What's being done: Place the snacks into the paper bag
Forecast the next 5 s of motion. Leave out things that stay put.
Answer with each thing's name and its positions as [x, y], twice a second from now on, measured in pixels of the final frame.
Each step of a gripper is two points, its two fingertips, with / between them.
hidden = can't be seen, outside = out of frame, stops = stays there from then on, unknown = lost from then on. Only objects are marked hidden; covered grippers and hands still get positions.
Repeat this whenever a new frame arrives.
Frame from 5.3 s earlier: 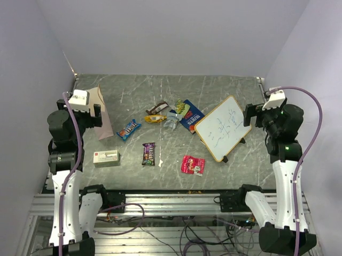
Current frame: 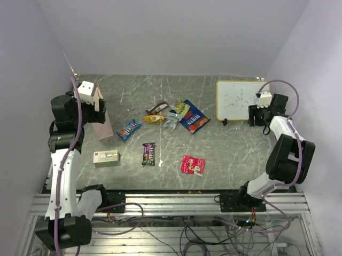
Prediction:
pink paper bag: [100, 113] [100, 113] [100, 113] [106, 111] [113, 108] stops
blue Burts crisp bag: [190, 116] [190, 116] [190, 116] [190, 116] [190, 116] [190, 116] [190, 116] [190, 116] [193, 121] [198, 133] [199, 134]
green snack packet: [182, 109] [182, 109] [182, 109] [182, 109] [182, 109] [182, 109] [182, 109] [182, 109] [183, 112] [189, 123] [190, 124]
silver and light blue snack packet: [172, 121] [172, 121] [172, 121] [172, 121] [172, 121] [172, 121] [172, 121] [172, 121] [171, 123] [172, 130] [172, 130]
robot's left gripper: [85, 103]/[105, 108] [92, 103]/[105, 106] [101, 107]/[109, 109] [109, 105]/[109, 105] [114, 105]/[114, 105] [116, 107]/[116, 107] [110, 102]/[120, 111] [95, 99]/[113, 110] [95, 104]/[113, 115] [99, 107]/[116, 117] [98, 107]/[115, 118]
robot's right gripper: [249, 122]/[260, 120] [244, 118]/[255, 117] [238, 123]/[249, 122] [237, 125]/[247, 124] [236, 125]/[246, 124] [231, 126]/[241, 124] [211, 131]/[218, 126] [194, 120]/[201, 114] [194, 125]/[201, 120] [203, 139]/[210, 132] [199, 129]/[207, 123]

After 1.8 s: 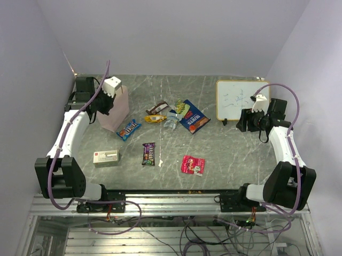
blue Burts crisp bag: [190, 116] [190, 116] [190, 116] [190, 116] [192, 119] [196, 128] [199, 134] [199, 133] [199, 132] [199, 127] [200, 116]
green snack packet: [182, 109] [182, 109] [182, 109] [182, 109] [182, 111] [187, 119] [190, 124] [190, 124] [190, 124] [190, 123] [187, 128]
silver and light blue snack packet: [172, 121] [172, 121] [172, 121] [172, 121] [171, 122] [171, 127] [172, 130] stops
robot's left gripper: [114, 106]/[114, 106] [116, 107]/[116, 107] [113, 105]/[119, 110] [100, 97]/[116, 109] [94, 103]/[112, 114] [98, 106]/[115, 117] [99, 107]/[115, 118] [99, 108]/[116, 119] [102, 113]/[118, 123] [106, 116]/[120, 127] [121, 115]/[132, 128]
robot's right gripper: [237, 125]/[247, 124] [235, 125]/[245, 123] [220, 129]/[228, 124] [199, 126]/[206, 120] [193, 122]/[200, 116] [202, 141]/[208, 134] [199, 127]/[207, 121] [199, 130]/[207, 124] [201, 125]/[204, 123] [204, 123]/[204, 123] [206, 108]/[207, 108]

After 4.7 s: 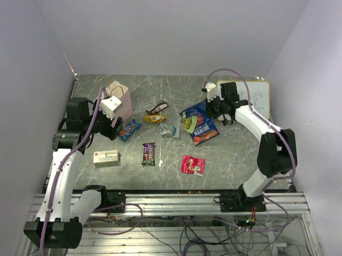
blue Burts crisp bag: [199, 123] [200, 109] [194, 114] [190, 117] [189, 119] [186, 118] [168, 109] [134, 91] [117, 75] [109, 67] [109, 67]
green snack packet: [189, 123] [185, 134] stops
robot's left gripper: [111, 116]/[124, 128] [131, 114]/[140, 127] [159, 106]/[165, 121] [173, 110]/[176, 117] [179, 114]/[180, 115] [178, 115]/[178, 115] [161, 104]/[161, 104] [123, 80]/[123, 80] [97, 59]/[97, 59] [96, 55]/[96, 55] [96, 55]/[96, 55]
robot's right gripper: [206, 114]/[206, 114] [205, 106]/[206, 105] [202, 108]/[202, 107] [199, 112]/[199, 111] [199, 114]/[199, 113] [199, 116]/[201, 111] [206, 118]/[212, 107] stops

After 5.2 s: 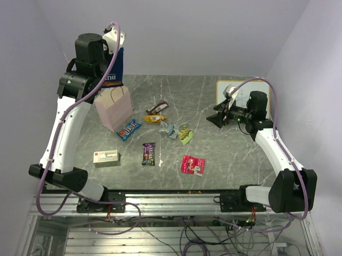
blue Burts crisp bag: [111, 68] [114, 72] [115, 77] [116, 81] [116, 86] [115, 91] [114, 98] [113, 103] stops
robot's left gripper: [98, 57]/[98, 57] [102, 65]/[102, 65] [104, 69]/[104, 69] [106, 75]/[106, 75] [107, 77]/[107, 77] [107, 83]/[107, 83] [107, 92]/[107, 92] [109, 97]/[110, 98] [106, 96]/[110, 98] [87, 81]/[97, 86] [95, 87]/[114, 99]

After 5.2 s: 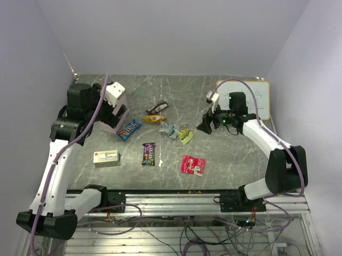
green snack packet: [185, 134] [185, 134] [185, 134] [185, 133] [186, 128] [186, 122] [185, 123] [184, 124] [182, 125] [160, 106] [130, 94]
robot's left gripper: [106, 100]/[122, 114] [118, 116]/[131, 131] [119, 116]/[131, 131] [120, 115]/[131, 130] [125, 114]/[135, 129] [150, 106]/[158, 122] [177, 111]/[181, 121] [181, 116]/[182, 118] [180, 117]/[180, 117] [156, 100]/[156, 100] [95, 76]/[95, 76]
robot's right gripper: [197, 128]/[203, 117] [188, 131]/[194, 122] [186, 137]/[190, 130] [187, 135]/[188, 134] [189, 130]/[189, 129] [189, 123]/[189, 122] [188, 125]/[188, 124] [187, 126]/[188, 124] [187, 129]/[188, 122] [190, 129]/[192, 117] [191, 128]/[194, 117]

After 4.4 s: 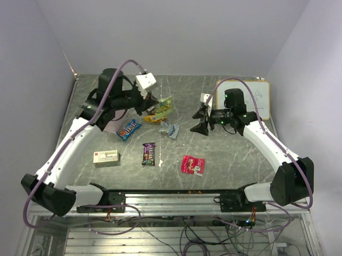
green snack packet: [164, 108] [134, 96] [104, 84] [104, 85] [107, 89] [109, 95] [110, 101] hidden hidden hidden hidden
robot's left gripper: [158, 101]/[158, 101] [96, 76]/[96, 76] [95, 76]/[95, 76] [103, 79]/[103, 79] [104, 84]/[104, 84] [108, 91]/[108, 91] [106, 90]/[109, 92] [90, 81]/[104, 88] [89, 97]/[109, 107] [104, 120]/[120, 132] [106, 122]/[119, 136]
robot's right gripper: [190, 129]/[192, 118] [191, 129]/[194, 117] [192, 128]/[195, 117] [192, 128]/[195, 117] [192, 128]/[195, 117] [192, 129]/[195, 118] [192, 129]/[195, 118] [192, 129]/[195, 118] [193, 129]/[196, 119] [195, 131]/[199, 121] [201, 159]/[203, 147]

